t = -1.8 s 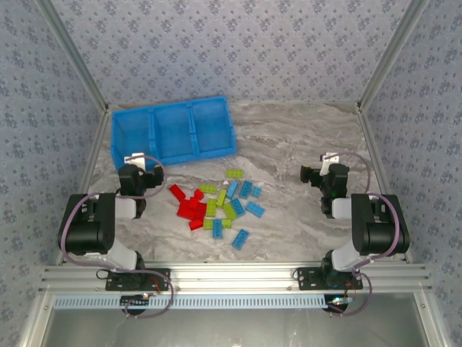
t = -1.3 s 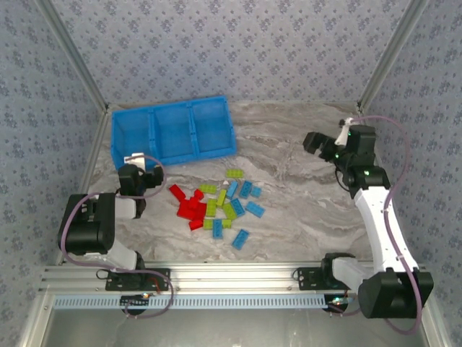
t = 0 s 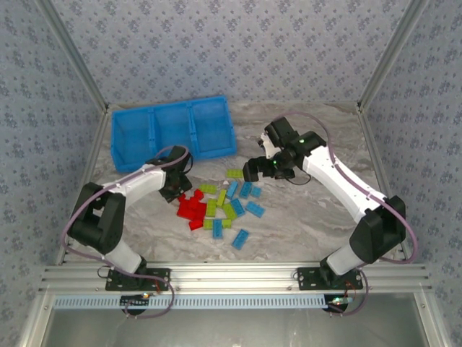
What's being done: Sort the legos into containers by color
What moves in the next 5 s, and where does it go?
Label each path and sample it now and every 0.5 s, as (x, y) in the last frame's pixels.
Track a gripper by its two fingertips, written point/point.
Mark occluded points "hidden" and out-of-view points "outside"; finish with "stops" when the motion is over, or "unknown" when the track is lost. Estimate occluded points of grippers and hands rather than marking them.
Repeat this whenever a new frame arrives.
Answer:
long red brick: (178, 194) hidden hidden hidden hidden (145, 138) hidden hidden hidden (145, 138) (145, 138)
small blue brick: (256, 192) (256, 192) (256, 192) hidden hidden hidden hidden hidden hidden (204, 145) (204, 145)
robot's left gripper: (173, 196)/(184, 189) (175, 198)/(181, 195) (132, 150)/(137, 146) (133, 140)/(142, 135) (128, 134)/(142, 127) (165, 179)/(181, 180) (164, 182)/(181, 185) (146, 166)/(168, 165) (149, 177)/(171, 174) (173, 177)/(193, 176) (213, 171)/(237, 169)
robot's right gripper: (248, 178)/(273, 176) (246, 176)/(272, 174) (235, 174)/(259, 168) (243, 172)/(269, 166) (251, 174)/(276, 172) (250, 194)/(268, 188) (256, 194)/(263, 191) (226, 143)/(234, 142) (204, 137)/(216, 135) (217, 120)/(233, 118) (293, 156)/(316, 163)

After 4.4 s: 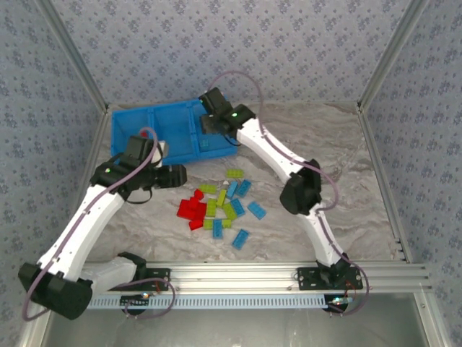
long green brick: (235, 173) (235, 173) (235, 173) hidden hidden hidden hidden hidden (177, 136) stops
robot's left gripper: (162, 178)/(183, 176) (209, 171)/(230, 169) (221, 175)/(243, 176) (227, 175)/(242, 176) (223, 164)/(237, 164) (165, 118)/(179, 112) (163, 124)/(181, 118) (184, 194)/(204, 190) (187, 192)/(202, 190) (192, 194)/(205, 193) (193, 195)/(201, 195)
robot's right gripper: (208, 124)/(222, 121) (284, 149)/(305, 154) (296, 162)/(321, 170) (290, 175)/(313, 182) (282, 178)/(303, 184) (278, 173)/(299, 179) (279, 171)/(300, 176) (265, 181)/(286, 182) (250, 198)/(271, 191) stops

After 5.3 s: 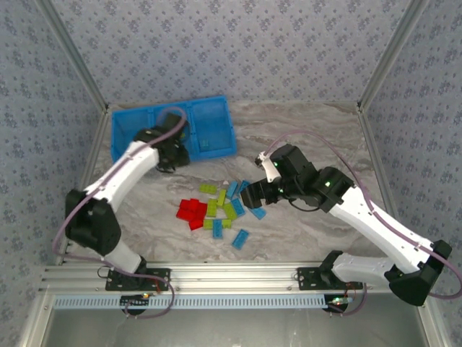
long blue brick: (243, 188) (243, 188) (243, 188) (243, 188) (244, 187) (245, 186) hidden (214, 144) stops
robot's left gripper: (173, 164)/(182, 162) (126, 149)/(133, 144) (124, 137)/(136, 130) (171, 173)/(186, 173) (169, 179)/(185, 181) (169, 179)/(185, 181) (166, 179)/(183, 181) (171, 186)/(188, 186) (188, 188)/(211, 190) (196, 189)/(218, 191) (198, 187)/(212, 190)
robot's right gripper: (244, 195)/(265, 186) (236, 183)/(258, 174) (233, 170)/(258, 171) (240, 182)/(258, 187) (239, 190)/(250, 194) (239, 180)/(246, 182) (205, 136)/(212, 136) (203, 130)/(215, 130) (241, 134)/(259, 136) (252, 149)/(271, 152) (250, 155)/(269, 158)

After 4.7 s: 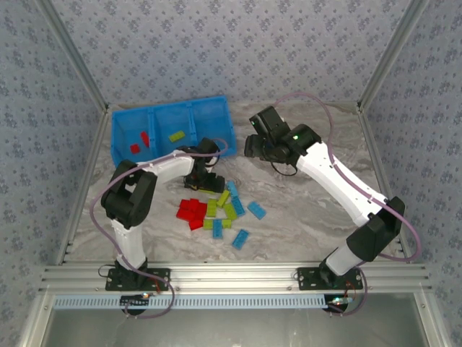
long green brick: (206, 189) (204, 187) hidden hidden hidden (169, 150) stops
long blue brick: (232, 189) (232, 189) (232, 189) (232, 189) (232, 189) (232, 189) hidden hidden hidden (207, 127) (207, 127)
robot's left gripper: (197, 187)/(218, 190) (198, 187)/(211, 189) (165, 132)/(179, 129) (162, 129)/(178, 124) (153, 132)/(173, 128) (164, 182)/(185, 185) (162, 180)/(185, 184) (157, 176)/(183, 179) (155, 186)/(181, 185) (180, 197)/(200, 198) (216, 196)/(228, 199)
robot's right gripper: (252, 149)/(271, 152) (245, 158)/(265, 162) (238, 158)/(258, 161) (237, 160)/(258, 163) (230, 180)/(249, 181) (224, 187)/(237, 187) (228, 177)/(233, 177) (206, 121)/(211, 121) (207, 124)/(217, 122) (235, 137)/(251, 137) (268, 168)/(286, 173)

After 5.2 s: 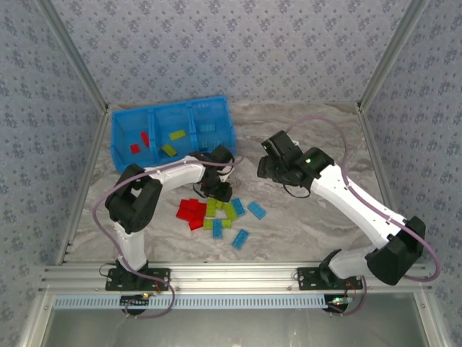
long green brick: (221, 200) (204, 169) (172, 134) (182, 145) stops
long blue brick: (238, 207) (238, 207) (238, 207) (238, 207) (236, 206) (234, 205) (234, 200) (235, 194) (235, 191) (236, 188) (236, 186)
robot's left gripper: (219, 197)/(226, 200) (202, 165)/(207, 166) (165, 126)/(173, 125) (158, 126)/(169, 124) (160, 183)/(173, 184) (159, 181)/(179, 182) (158, 181)/(181, 182) (157, 181)/(181, 182) (155, 180)/(180, 182) (155, 181)/(181, 183) (169, 184)/(189, 197)
robot's right gripper: (265, 170)/(284, 174) (251, 177)/(270, 180) (247, 173)/(266, 176) (237, 184)/(255, 185) (231, 205)/(245, 204) (232, 203)/(243, 202) (232, 199)/(236, 199) (237, 188)/(238, 188) (228, 179)/(250, 182) (235, 191)/(243, 194) (217, 148)/(224, 149)

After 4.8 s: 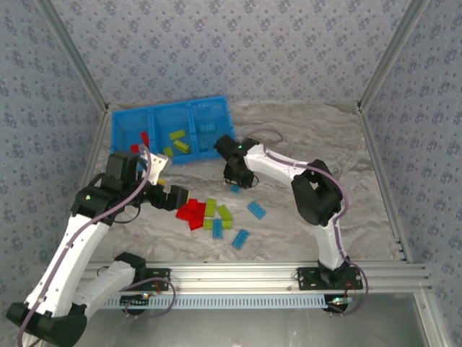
long blue brick: (236, 186) hidden hidden (210, 123) (210, 122) (210, 122) (210, 122) (210, 122) hidden (210, 122) (210, 122)
long green brick: (211, 207) (211, 207) (211, 207) (211, 207) (211, 207) (212, 208) (184, 157) (168, 126) hidden (169, 127) (169, 127)
robot's left gripper: (165, 184)/(187, 193) (165, 182)/(187, 192) (161, 181)/(185, 184) (199, 189)/(214, 190) (206, 199)/(220, 200) (210, 202)/(217, 203) (194, 151)/(202, 151) (162, 120)/(173, 117) (181, 111)/(194, 111) (198, 189)/(217, 208) (188, 199)/(211, 217)
robot's right gripper: (234, 183)/(240, 185) (209, 128)/(217, 127) (200, 115)/(214, 114) (257, 134)/(277, 135) (273, 157)/(293, 161) (274, 168)/(294, 173) (261, 174)/(278, 179) (266, 171)/(283, 177) (270, 190)/(288, 192) (251, 209)/(269, 206) (254, 208)/(259, 207)

